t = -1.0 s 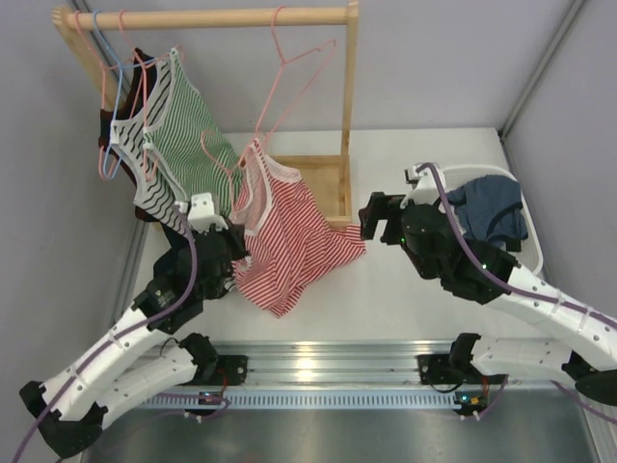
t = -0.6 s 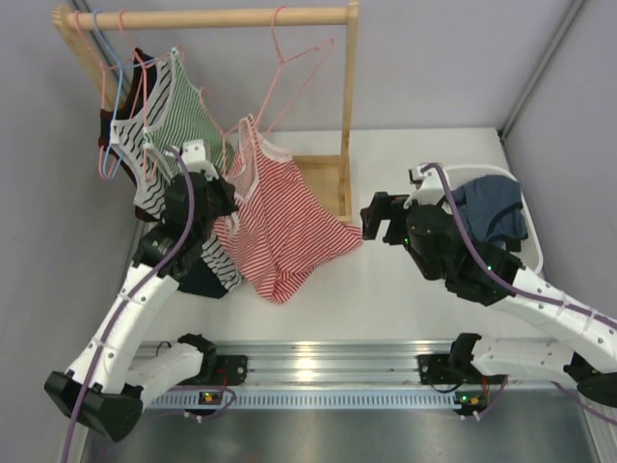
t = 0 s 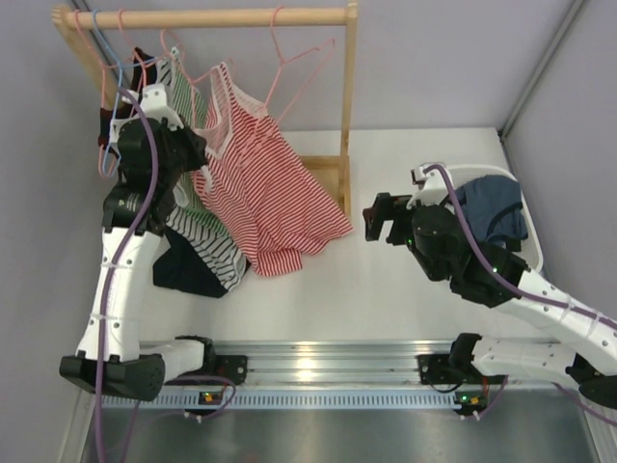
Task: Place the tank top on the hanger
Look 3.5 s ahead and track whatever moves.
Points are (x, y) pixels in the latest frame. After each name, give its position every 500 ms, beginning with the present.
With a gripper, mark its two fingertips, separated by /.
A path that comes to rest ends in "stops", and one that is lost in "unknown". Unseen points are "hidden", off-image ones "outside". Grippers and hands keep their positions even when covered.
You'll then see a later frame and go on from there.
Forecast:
red and white striped tank top: (262, 179) (249, 179) (246, 176) (239, 172) (231, 168) stops
pink hanger: (203, 110) (201, 106) (191, 101) (185, 91) (181, 82) (179, 81) (177, 86) (177, 86)
robot's left gripper: (200, 139)/(201, 139) (196, 132)/(197, 132) (184, 136)/(185, 136) (176, 107)/(177, 107) (179, 114)/(180, 114) (176, 131)/(198, 125) (143, 126)/(178, 116) (218, 149)/(248, 152)
robot's right gripper: (365, 210)/(404, 206) (367, 210)/(405, 206) (353, 214)/(391, 209) (350, 203)/(386, 200) (339, 198)/(375, 197) (334, 200)/(369, 201) (338, 203)/(373, 204) (379, 214)/(415, 216)

